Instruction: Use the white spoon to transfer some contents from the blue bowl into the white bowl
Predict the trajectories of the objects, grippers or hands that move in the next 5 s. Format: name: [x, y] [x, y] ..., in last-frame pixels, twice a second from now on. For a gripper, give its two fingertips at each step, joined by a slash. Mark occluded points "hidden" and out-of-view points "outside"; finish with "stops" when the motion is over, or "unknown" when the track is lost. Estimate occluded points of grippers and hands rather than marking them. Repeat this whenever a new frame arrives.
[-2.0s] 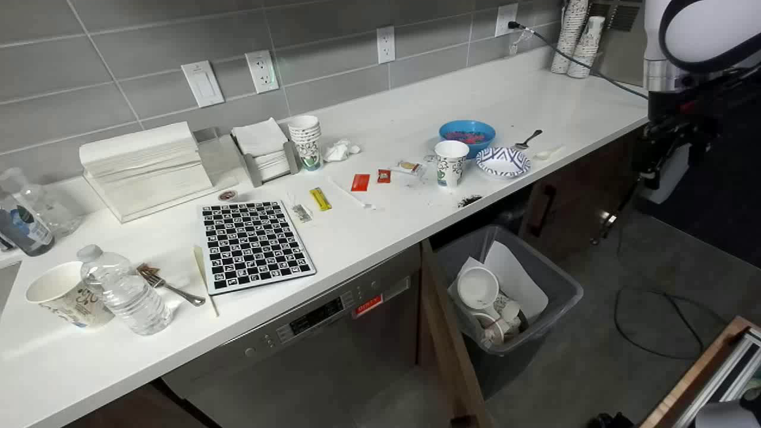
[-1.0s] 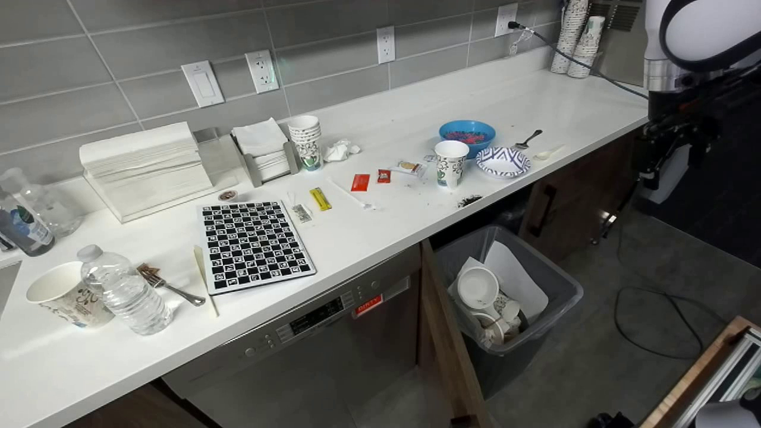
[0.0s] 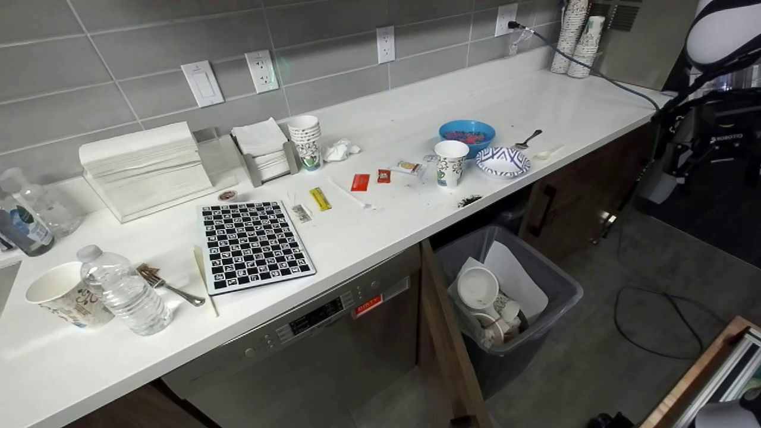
gripper: [747, 187]/[687, 194] [733, 181]/[675, 186] [639, 140]/[596, 141] [602, 128]/[564, 130] [602, 127]/[564, 129] [601, 127]/[562, 125] [578, 137]/[544, 132] [581, 142]/[549, 136] [579, 144]/[548, 137] [575, 149]/[544, 143] [571, 153]/[544, 147]

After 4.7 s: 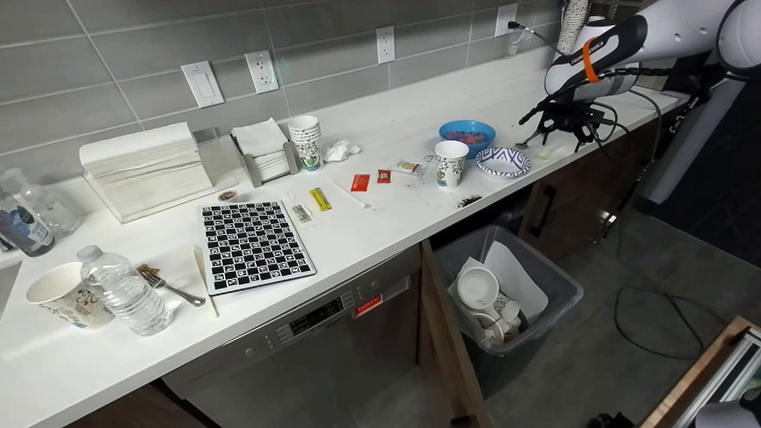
white plastic spoon: [548, 152] [549, 152] [550, 151] [551, 151] [551, 135] [545, 108] [520, 101] [500, 95] [481, 93] [470, 96] [469, 100]
gripper: [574, 151]/[545, 144] [568, 154]/[543, 148] [560, 154]/[543, 149] [553, 151]/[549, 150] [554, 140]/[550, 139] [549, 101]/[545, 99] [506, 95]/[502, 93] [505, 94]/[502, 92] [479, 87]/[475, 85] [471, 87]/[467, 85] [470, 90]/[467, 88]

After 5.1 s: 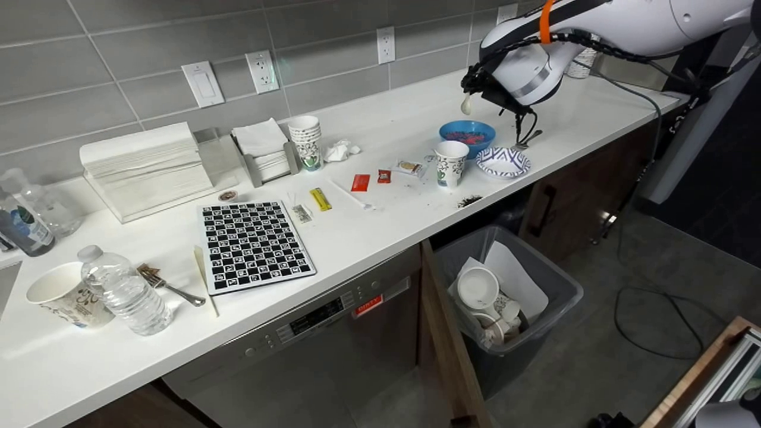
white plastic spoon: [467, 101] [470, 108] [477, 120] hidden hidden hidden hidden hidden hidden [471, 133] [473, 131]
gripper: [468, 92]/[464, 91] [466, 92]/[463, 92] [471, 101]/[467, 101] [468, 109]/[464, 109] [466, 110]/[462, 111] [464, 114]/[461, 115] [460, 119]/[457, 120] [460, 123]/[457, 124] [462, 128]/[458, 129] [467, 131]/[463, 132] [473, 130]/[469, 131]

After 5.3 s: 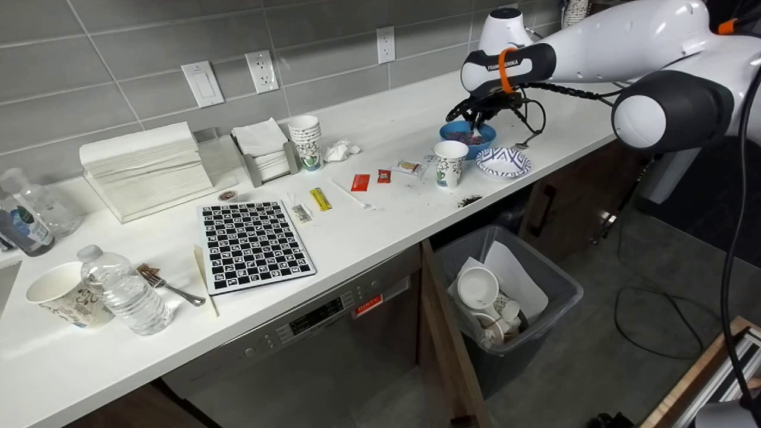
white plastic spoon: [476, 130] [477, 128] [478, 126] [476, 117] [474, 108] [477, 104] [490, 109] [502, 114] stops
gripper: [476, 128]/[472, 129] [478, 127]/[474, 127] [480, 125]/[476, 125] [476, 116]/[472, 115] [475, 100]/[471, 100] [475, 97]/[471, 96] [489, 97]/[485, 96] [505, 108]/[500, 107] [509, 111]/[505, 110] [506, 110]/[502, 109] [504, 105]/[500, 103]

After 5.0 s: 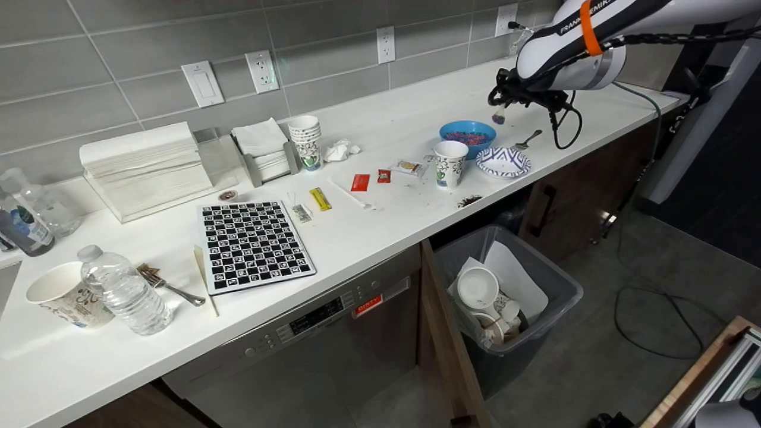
white plastic spoon: [501, 113] [501, 110] [499, 107] [498, 102] [497, 95] [499, 90] [502, 88] [509, 84] [514, 82] [519, 87] [523, 95]
gripper: [504, 105]/[500, 103] [504, 99]/[500, 97] [501, 96]/[497, 94] [502, 91]/[498, 89] [501, 86]/[497, 84] [504, 79]/[500, 77] [506, 74]/[502, 72] [512, 67]/[508, 65] [519, 67]/[515, 65] [520, 68]/[516, 67] [524, 84]/[520, 83]

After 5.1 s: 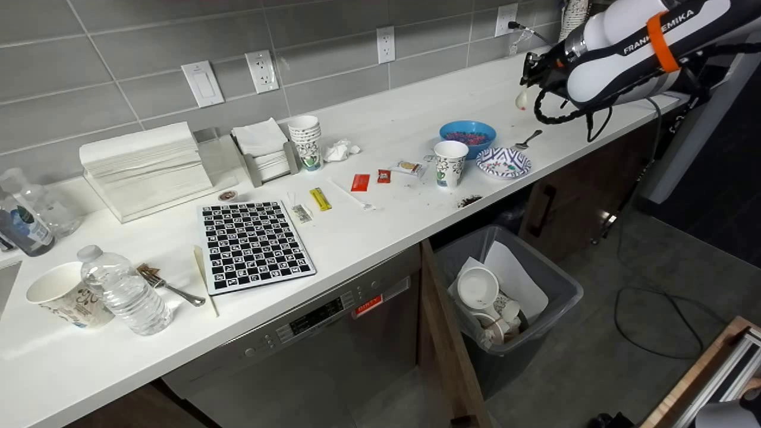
white plastic spoon: [523, 96] [538, 92] [534, 102] [535, 110] [538, 114] [543, 125] [549, 142] [550, 148] stops
gripper: [525, 85]/[521, 83] [540, 85]/[536, 83] [537, 101]/[532, 100] [537, 108]/[533, 107] [538, 111]/[534, 109] [548, 126]/[544, 125] [554, 140]/[549, 139] [553, 147]/[549, 146] [560, 136]/[542, 130] [573, 111]/[545, 100] [579, 106]/[548, 97]

